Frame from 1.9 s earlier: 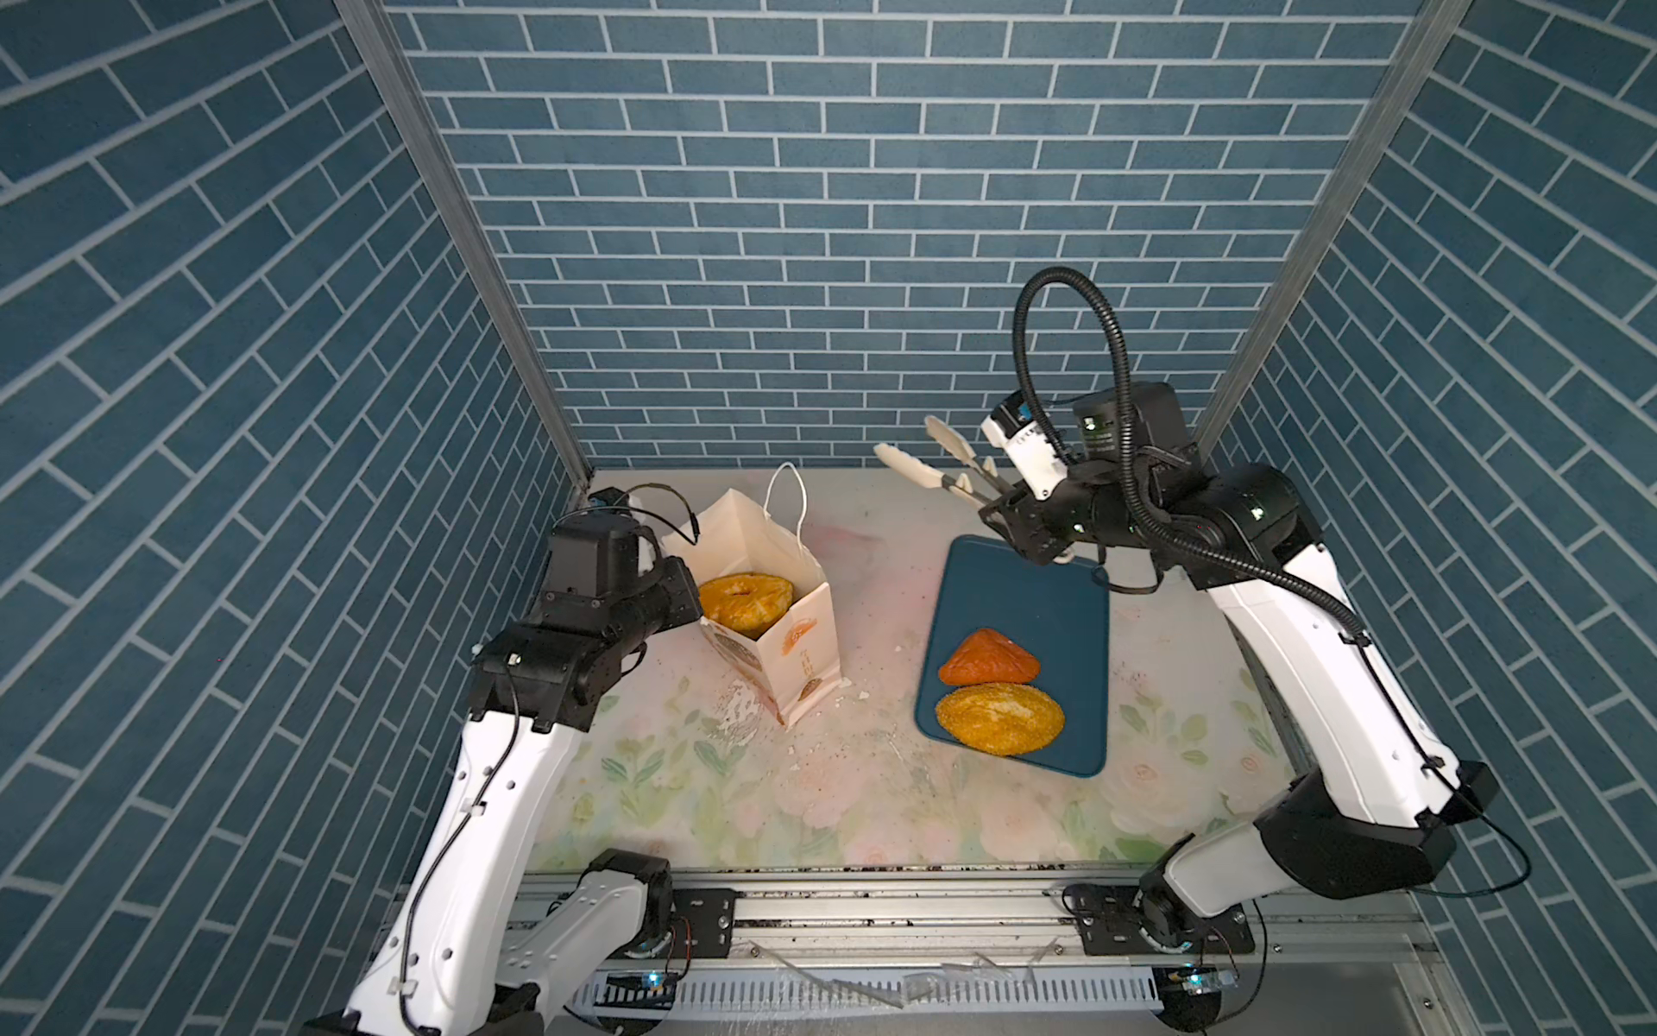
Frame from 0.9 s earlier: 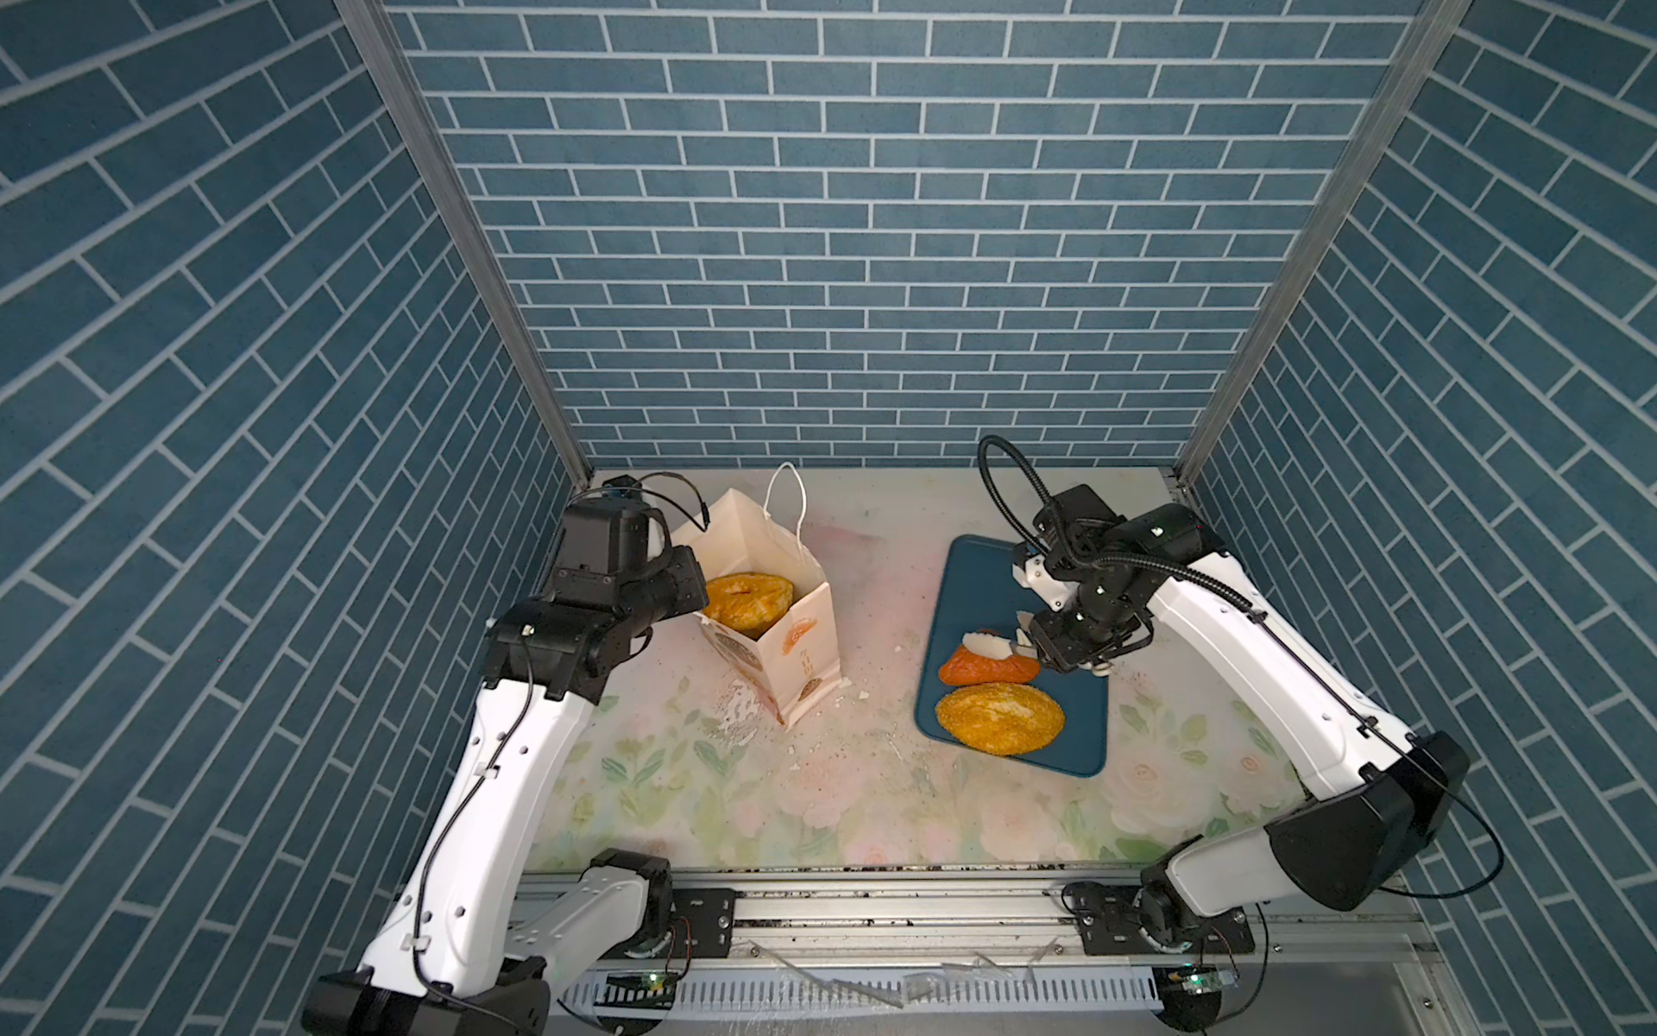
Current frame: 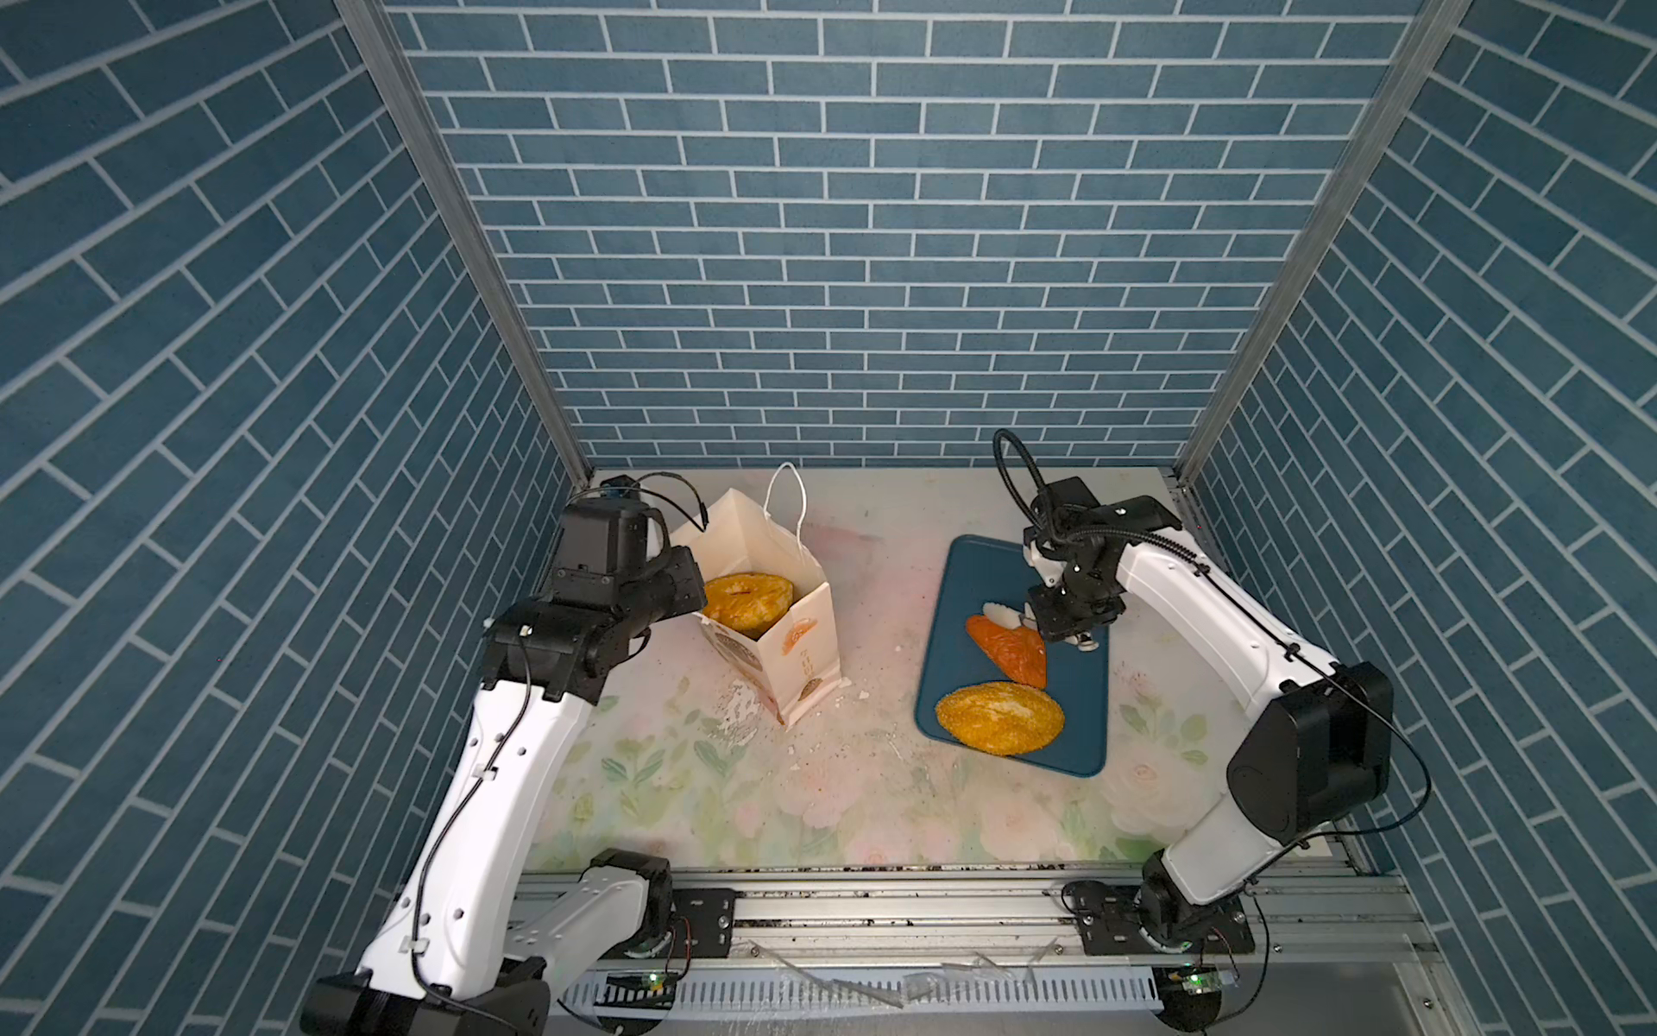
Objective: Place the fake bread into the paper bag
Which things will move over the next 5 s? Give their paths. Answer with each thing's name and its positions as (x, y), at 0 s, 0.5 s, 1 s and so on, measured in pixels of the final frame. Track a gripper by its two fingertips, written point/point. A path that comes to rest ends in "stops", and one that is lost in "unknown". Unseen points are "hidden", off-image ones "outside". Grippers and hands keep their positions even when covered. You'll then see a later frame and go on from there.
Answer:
orange triangular bread: (1010, 650) (1010, 647) (1010, 647) (1010, 647) (1007, 640) (1018, 624) (959, 565) (900, 505) (841, 445) (733, 502) (740, 522)
metal tongs with white tips: (1038, 622) (1041, 616) (1038, 653) (1041, 658) (1041, 660) (1051, 637) (1005, 584) (958, 530) (911, 477) (810, 526) (809, 545)
robot's right gripper: (1043, 636)/(1071, 626) (1043, 629)/(1075, 620) (1045, 668)/(1077, 656) (1048, 673)/(1081, 661) (1050, 672)/(1074, 664) (1061, 650)/(1083, 643) (1065, 631)/(1085, 626) (1050, 570)/(1068, 562) (945, 516)/(960, 502) (857, 556)/(868, 539) (838, 583)/(849, 568)

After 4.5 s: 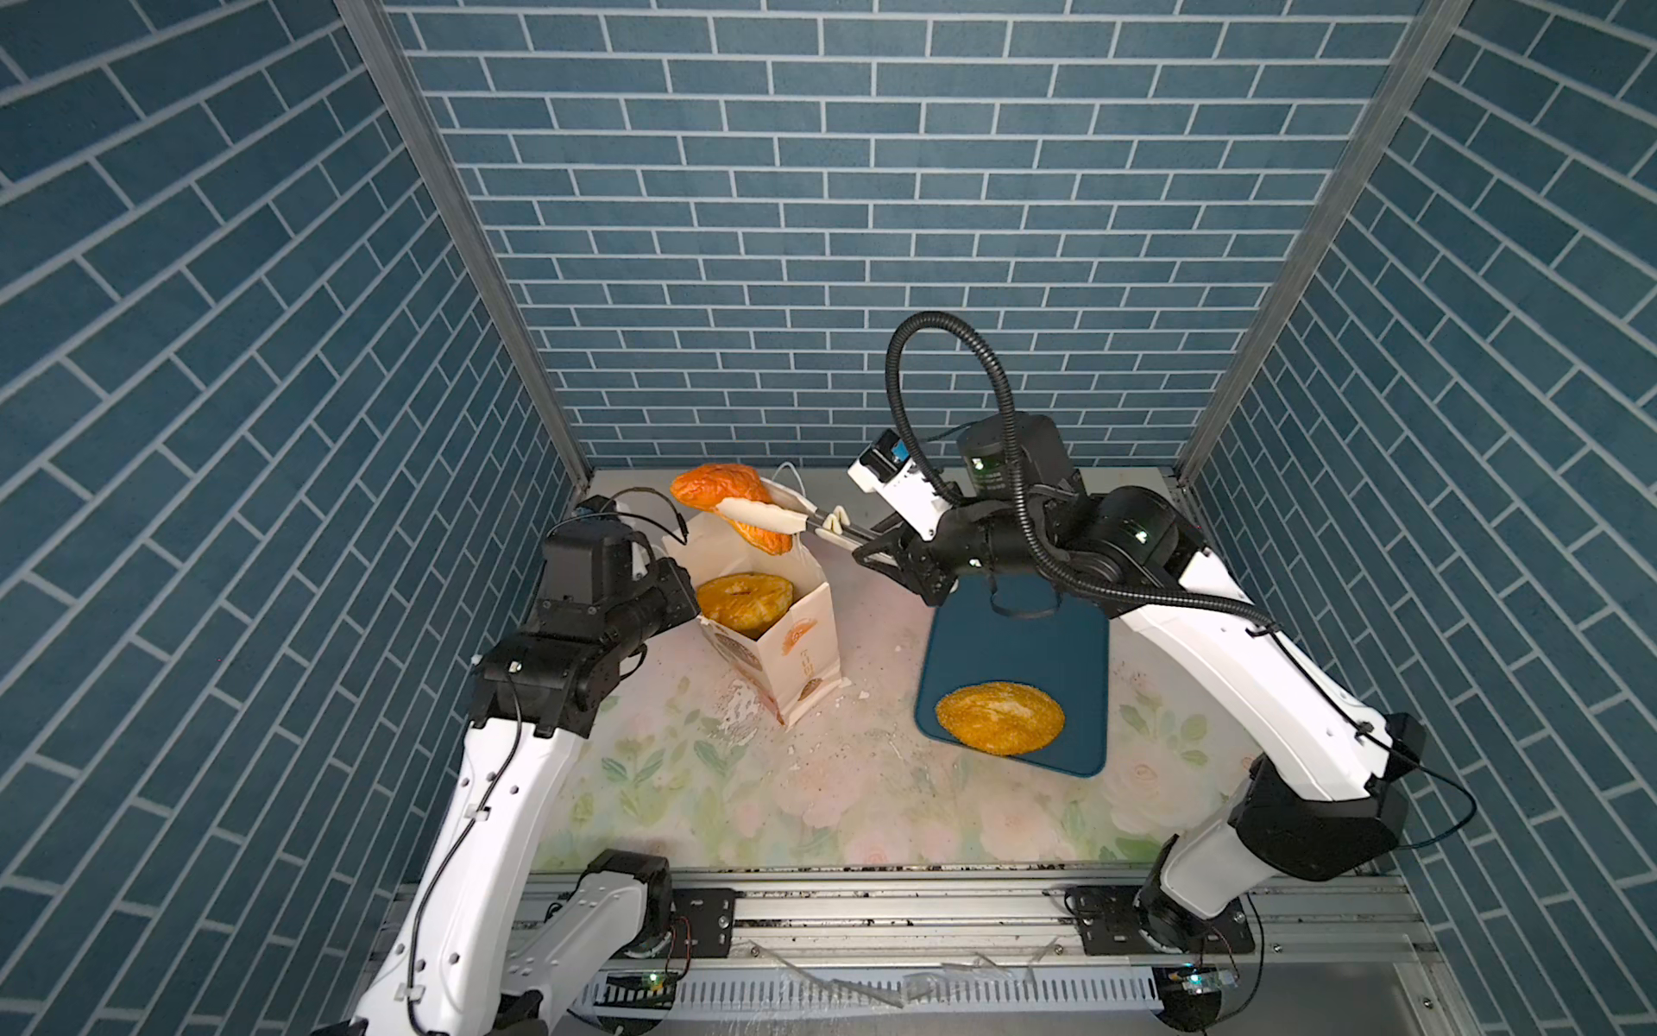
orange triangular bread: (733, 502) (740, 522) (748, 541) (751, 562) (736, 586) (728, 601) stops
metal tongs with white tips: (810, 526) (809, 545) (807, 565) (808, 575) (824, 547) (895, 539) (996, 596) (1014, 673) (1023, 699) (1030, 673) (1026, 643)
robot's right gripper: (857, 556)/(868, 539) (838, 583)/(849, 568) (847, 608)/(864, 587) (843, 602)/(865, 573) (841, 593)/(864, 561) (940, 539)/(968, 510) (1016, 631)/(1043, 605) (1037, 699)/(1064, 674) (1036, 713)/(1062, 688) (1043, 686)/(1071, 664) (1034, 647)/(1066, 631)

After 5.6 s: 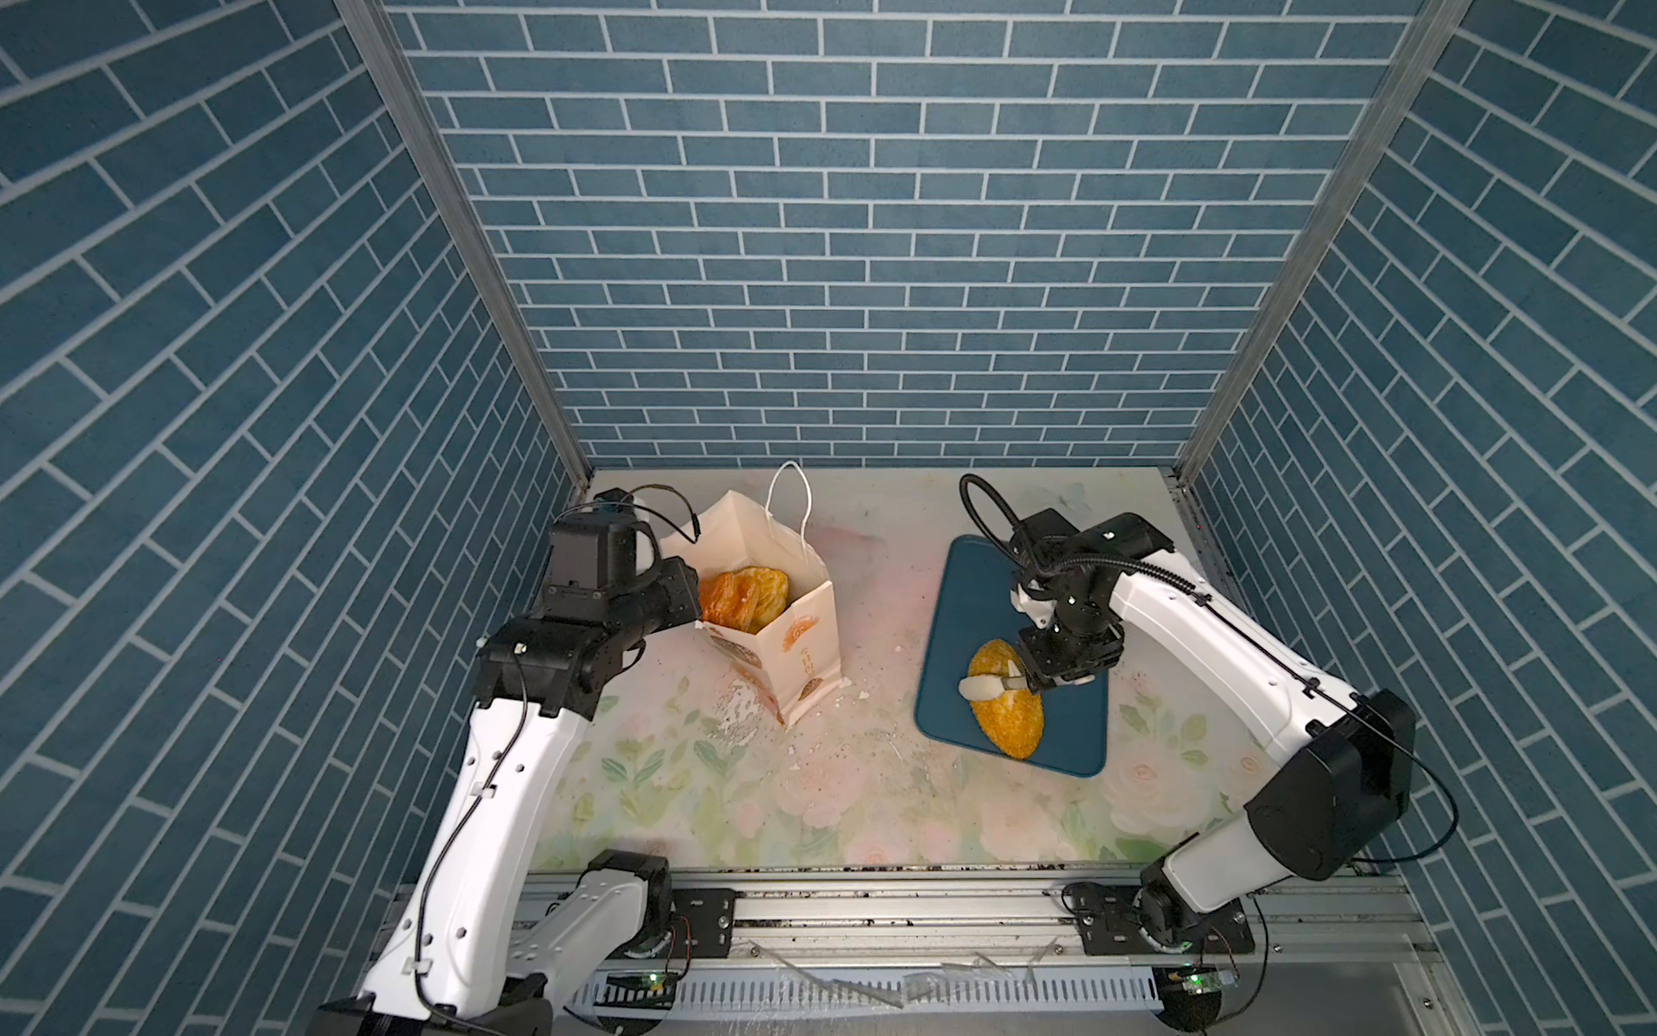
yellow oval bread: (1004, 699) (1007, 697) (1009, 640) (964, 536) (839, 469) (737, 478) (740, 535) (752, 564) stops
metal tongs with white tips: (1025, 679) (1028, 679) (1032, 632) (1002, 551) (890, 495) (792, 500) (775, 528) (795, 529) (853, 505) (911, 481) (942, 482)
robot's left gripper: (672, 581)/(694, 574) (673, 581)/(695, 574) (672, 581)/(694, 574) (667, 580)/(690, 574) (661, 582)/(683, 575) (664, 584)/(676, 580) (670, 585)/(679, 582) (675, 584)/(684, 581) (698, 568)/(698, 568) (737, 557)/(740, 557) (623, 577)/(701, 566)
robot's right gripper: (1033, 690)/(1070, 677) (1033, 691)/(1062, 682) (1044, 657)/(1072, 648) (1036, 572)/(1063, 562) (934, 489)/(956, 469) (833, 526)/(849, 501) (818, 577)/(837, 548) (817, 559)/(842, 521) (874, 508)/(906, 470) (931, 508)/(966, 476) (989, 499)/(1029, 473)

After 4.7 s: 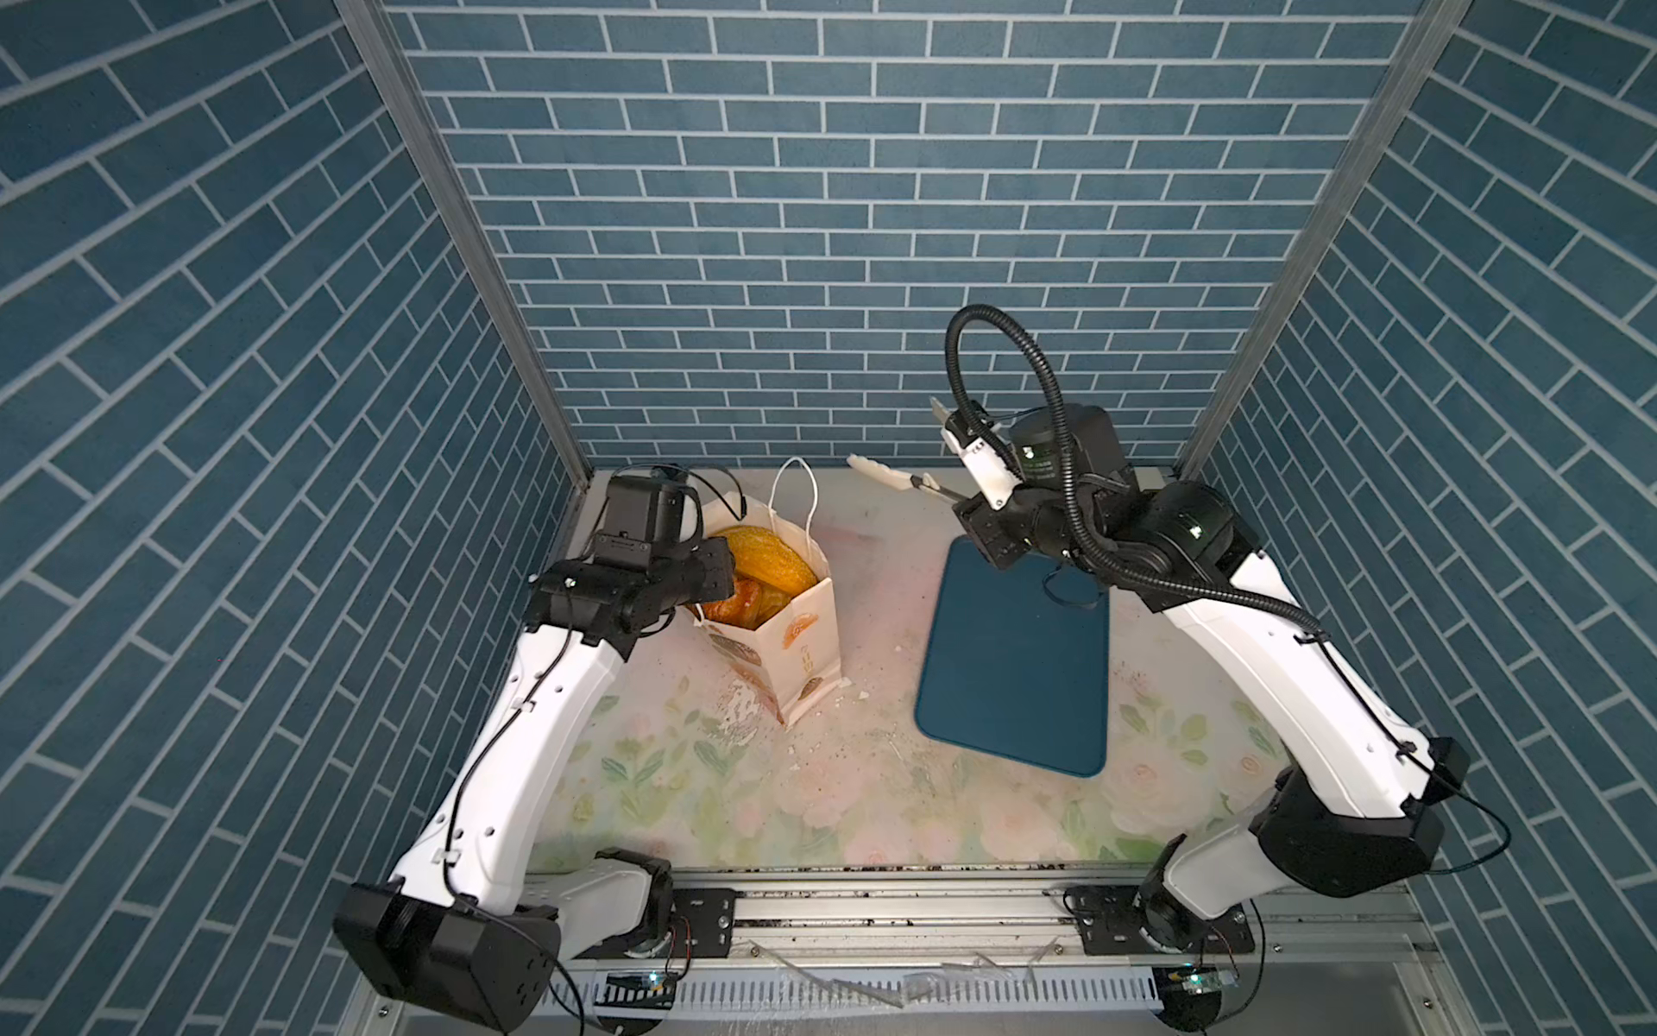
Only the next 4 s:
metal tongs with white tips: (935, 471) (946, 489) (946, 513) (899, 565) (880, 590) stops
robot's left gripper: (698, 565)/(731, 561) (599, 590)/(682, 580) (491, 602)/(580, 566) (515, 611)/(592, 569) (519, 624)/(595, 583) (529, 659)/(603, 620) (577, 676)/(643, 649) (610, 632)/(673, 616) (622, 622)/(685, 611)
robot's right gripper: (957, 508)/(994, 479) (1004, 503)/(1045, 481) (945, 534)/(980, 523) (881, 562)/(911, 555) (864, 609)/(905, 602) (889, 546)/(949, 534) (1122, 608)/(1193, 624) (1111, 621)/(1174, 634) (1109, 608)/(1173, 619)

